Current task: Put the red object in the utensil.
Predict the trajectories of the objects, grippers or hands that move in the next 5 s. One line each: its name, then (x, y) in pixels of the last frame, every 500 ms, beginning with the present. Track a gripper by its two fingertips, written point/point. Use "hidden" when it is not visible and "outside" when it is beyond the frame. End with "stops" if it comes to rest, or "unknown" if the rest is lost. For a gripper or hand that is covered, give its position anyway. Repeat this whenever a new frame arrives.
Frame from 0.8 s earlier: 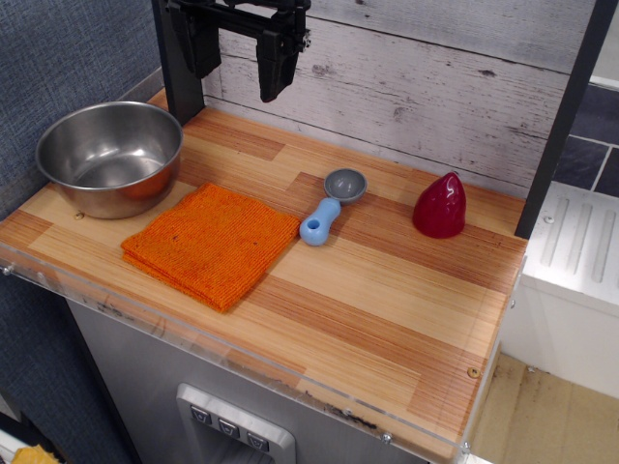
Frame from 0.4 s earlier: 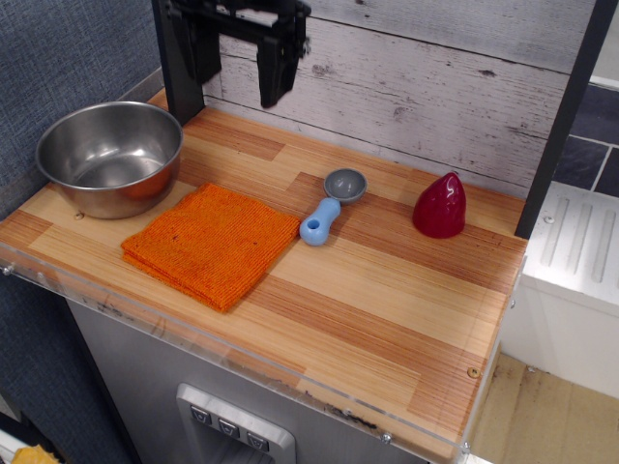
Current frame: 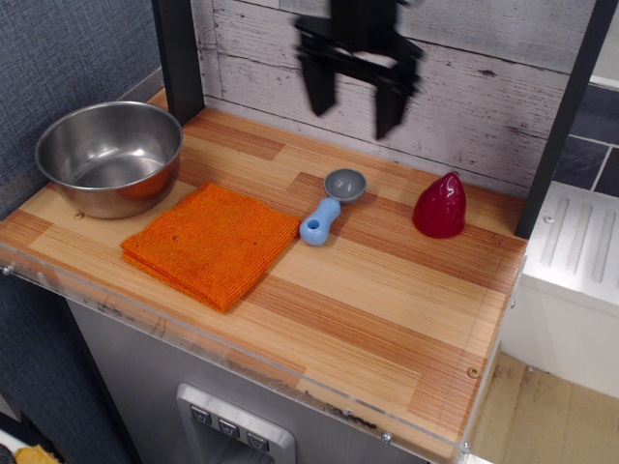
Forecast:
red cone-shaped toy: (440, 207) (440, 207) (440, 207) (439, 206) (433, 201) (444, 188) (446, 186) (446, 186) (446, 186) (446, 186) (450, 190)
black robot gripper: (321, 112)/(382, 135) (400, 142)/(453, 172) (400, 174)/(450, 209) (404, 197)/(441, 224) (398, 194)/(433, 218) (319, 97)/(329, 103) (332, 110)/(360, 120) (380, 143)/(434, 163) (398, 152)/(456, 174) (408, 165)/(464, 190) (417, 191)/(465, 219)

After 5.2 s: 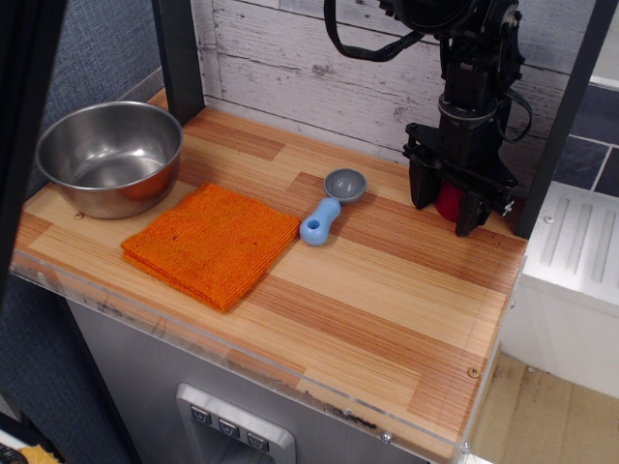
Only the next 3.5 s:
red cone-shaped toy: (454, 194) (448, 161) (344, 70) (165, 68) (90, 105) (100, 158) (136, 177) (136, 177)
black robot gripper: (421, 206)/(462, 233) (414, 176)/(459, 201) (311, 85)/(360, 107) (138, 90)/(187, 107) (62, 130)/(109, 143) (72, 167)/(121, 178) (109, 118)/(172, 136) (160, 83)/(229, 105)

